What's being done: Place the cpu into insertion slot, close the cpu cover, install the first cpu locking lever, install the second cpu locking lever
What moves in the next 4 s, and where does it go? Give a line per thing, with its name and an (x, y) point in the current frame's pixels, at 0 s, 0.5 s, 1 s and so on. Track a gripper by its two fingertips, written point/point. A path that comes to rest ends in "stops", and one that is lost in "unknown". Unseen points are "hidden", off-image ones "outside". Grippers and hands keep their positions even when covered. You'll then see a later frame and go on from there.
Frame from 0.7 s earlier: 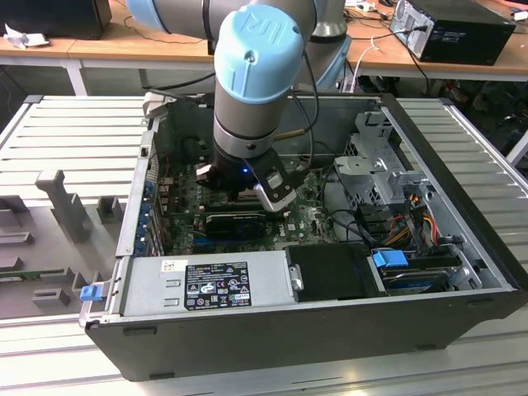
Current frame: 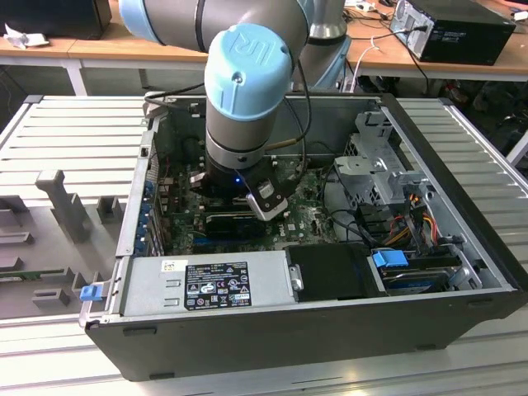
gripper: (229, 202)/(228, 202) (226, 204)/(226, 204) (226, 204)/(226, 204) (226, 204)/(226, 204) (226, 202)/(225, 202) (225, 200)/(225, 200) (225, 194)/(225, 194) (225, 188)/(224, 188) (225, 185)/(224, 185)

